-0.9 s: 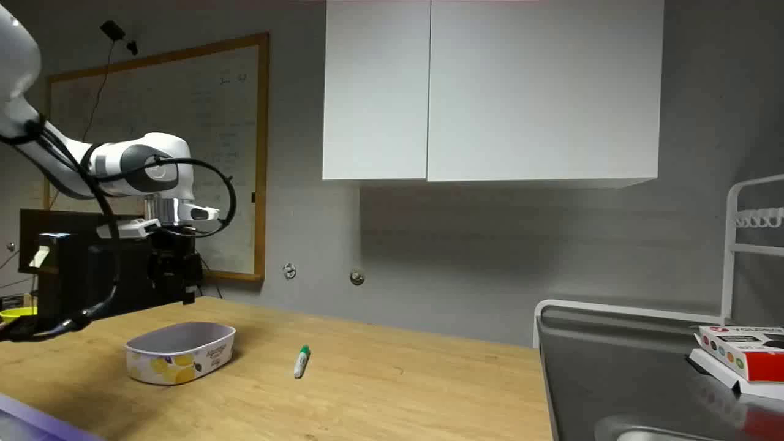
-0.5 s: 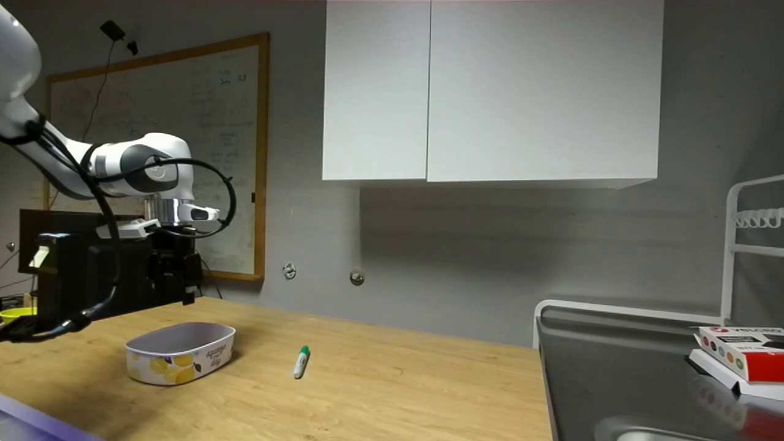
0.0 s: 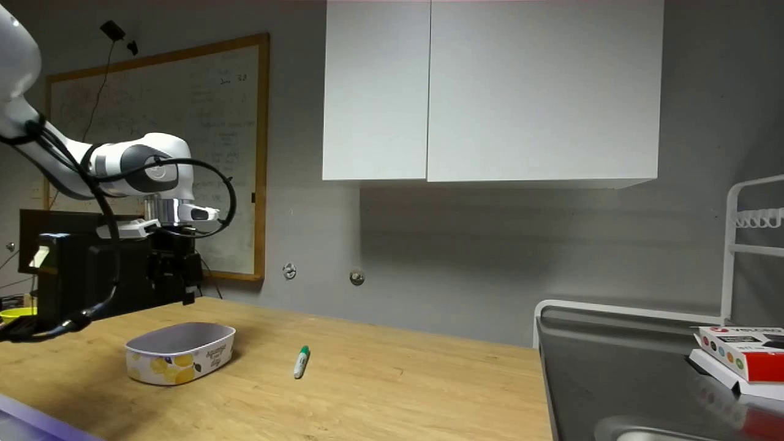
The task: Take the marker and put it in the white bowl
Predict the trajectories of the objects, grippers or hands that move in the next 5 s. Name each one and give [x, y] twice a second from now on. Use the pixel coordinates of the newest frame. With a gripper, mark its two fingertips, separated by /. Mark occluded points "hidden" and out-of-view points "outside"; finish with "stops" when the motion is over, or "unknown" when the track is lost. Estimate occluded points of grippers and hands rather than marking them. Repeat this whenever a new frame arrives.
green-capped marker: [301, 361] [301, 361] [301, 361] [301, 361] [301, 361] [302, 361] [302, 361] [307, 362] [298, 342] [270, 308] [239, 285]
gripper: [189, 303]/[163, 300] [195, 302]/[168, 301] [245, 298]/[208, 303] [293, 315]/[253, 315] [314, 332]/[275, 330] [321, 345]/[283, 344] [326, 365]/[293, 362] [320, 363]/[309, 362] [315, 353]/[306, 352] [282, 302]/[275, 302] [249, 276]/[245, 276]

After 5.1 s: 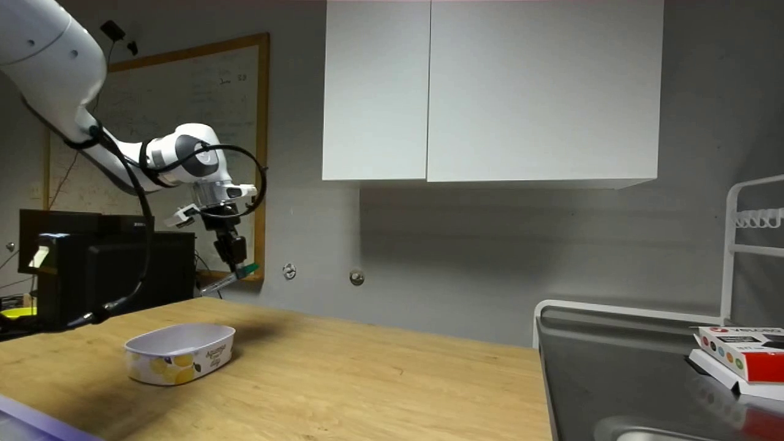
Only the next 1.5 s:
green-capped marker: [230, 279] [213, 296] [194, 312] hidden
gripper: [243, 277]/[239, 277] [226, 293]/[225, 293] [207, 309]/[206, 309] [198, 317]/[196, 317]

